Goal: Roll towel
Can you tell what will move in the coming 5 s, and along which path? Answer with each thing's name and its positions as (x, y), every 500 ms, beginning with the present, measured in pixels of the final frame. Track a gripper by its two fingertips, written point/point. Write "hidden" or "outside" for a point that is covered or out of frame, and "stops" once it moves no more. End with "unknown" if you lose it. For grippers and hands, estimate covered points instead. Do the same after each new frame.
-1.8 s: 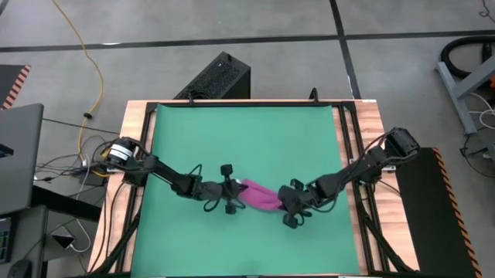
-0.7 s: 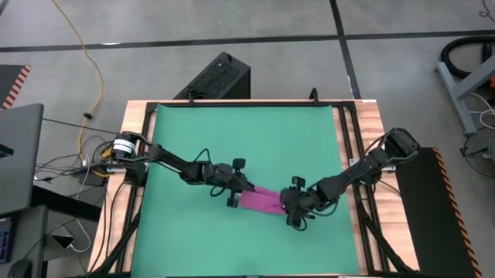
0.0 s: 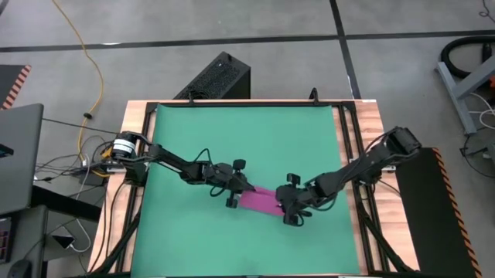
robot's left gripper: (254, 188)/(254, 188) (254, 188)/(254, 188) (254, 193)/(254, 193) (258, 195)/(258, 195) (264, 189)/(264, 189) (261, 194)/(261, 194) (258, 191)/(258, 191) (257, 190)/(257, 190) (253, 185)/(253, 185) stops
robot's right gripper: (276, 207)/(277, 197) (277, 209)/(279, 199) (278, 204)/(278, 203) (277, 206)/(277, 204) (277, 206)/(278, 204) (278, 205)/(278, 204) (277, 213)/(277, 211) (278, 215)/(278, 212) (274, 204)/(274, 198) (273, 211)/(272, 205) (272, 214)/(272, 208)

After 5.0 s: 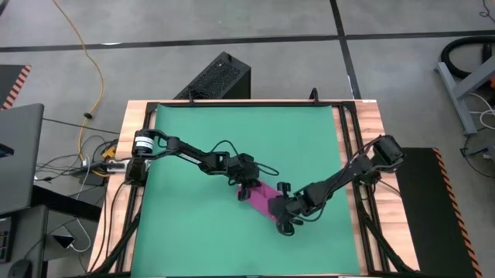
robot's right gripper: (272, 214)/(272, 208) (270, 216)/(269, 211) (272, 213)/(271, 208) (272, 213)/(271, 207) (272, 213)/(271, 208) (266, 205)/(266, 200) (258, 200)/(258, 196) (257, 210)/(256, 206) (255, 211)/(254, 207) (247, 194)/(247, 190) (246, 197)/(246, 193)

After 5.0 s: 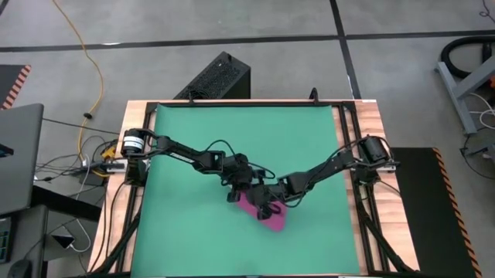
magenta towel: (262, 206) (259, 207) (258, 208) (258, 212) (258, 212) (258, 212) (255, 208) (252, 206) (245, 201) stops
robot's left gripper: (248, 189)/(248, 189) (247, 191)/(247, 191) (248, 188)/(248, 188) (242, 188)/(242, 188) (238, 198)/(238, 198) (237, 206)/(237, 206) (234, 213)/(234, 213) (232, 218)/(232, 218) (232, 216)/(232, 216) (230, 216)/(230, 216) (226, 212)/(226, 212)
robot's right gripper: (246, 197)/(246, 193) (246, 200)/(245, 196) (246, 210)/(245, 206) (247, 211)/(246, 208) (248, 211)/(246, 207) (248, 209)/(247, 205) (247, 200)/(247, 198) (246, 195)/(246, 193) (241, 186)/(241, 185) (245, 191)/(245, 190) (257, 188)/(257, 187)

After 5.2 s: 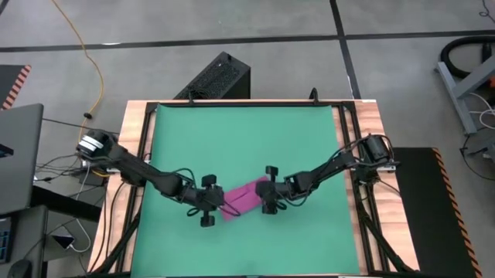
robot's left gripper: (224, 205)/(224, 205) (235, 217)/(235, 217) (229, 219)/(229, 219) (235, 211)/(235, 211) (232, 212)/(232, 212) (230, 212)/(230, 212) (230, 212)/(230, 212) (235, 209)/(235, 209) (236, 208)/(236, 208) (232, 213)/(232, 213) (231, 218)/(231, 218)
robot's right gripper: (258, 190)/(258, 189) (259, 194)/(259, 194) (261, 199)/(261, 199) (261, 199)/(261, 199) (263, 205)/(264, 203) (271, 218)/(268, 206) (274, 206)/(274, 199) (275, 204)/(275, 203) (275, 208)/(275, 207) (274, 205)/(274, 205) (270, 198)/(270, 198)

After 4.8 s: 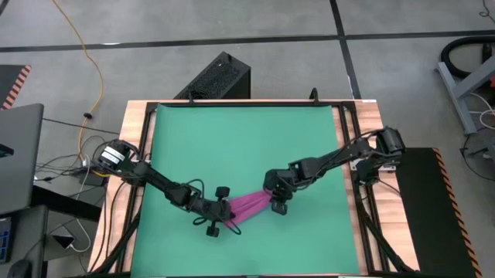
magenta towel: (248, 206) (247, 205) (246, 198) (245, 196) stops
robot's left gripper: (231, 217)/(231, 217) (230, 219)/(230, 219) (235, 199)/(235, 199) (243, 196)/(243, 196) (240, 198)/(240, 198) (238, 200)/(238, 200) (235, 202)/(235, 202) (231, 202)/(231, 202) (228, 204)/(228, 204) (233, 202)/(233, 202) (226, 198)/(226, 198)
robot's right gripper: (272, 202)/(272, 201) (268, 194)/(269, 194) (268, 192)/(268, 191) (269, 191)/(269, 191) (265, 183)/(265, 182) (261, 185)/(262, 185) (264, 189)/(264, 189) stops

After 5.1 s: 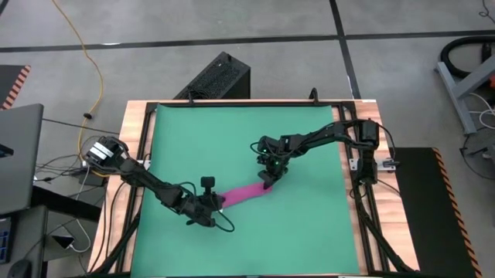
magenta towel: (242, 195) (240, 190) (242, 187) stops
robot's left gripper: (225, 200)/(225, 200) (224, 201)/(224, 201) (224, 201)/(224, 201) (225, 202)/(225, 202) (224, 202)/(224, 202) (224, 202)/(224, 202) (223, 204)/(223, 204) (219, 195)/(219, 195) (234, 194)/(234, 194) (236, 202)/(236, 202) (231, 195)/(231, 195)
robot's right gripper: (264, 188)/(264, 188) (259, 177)/(260, 176) (266, 172)/(267, 170) (265, 174)/(269, 169) (266, 163)/(270, 157) (252, 168)/(254, 161) (256, 172)/(259, 166) (262, 175)/(266, 169) (261, 176)/(265, 170) stops

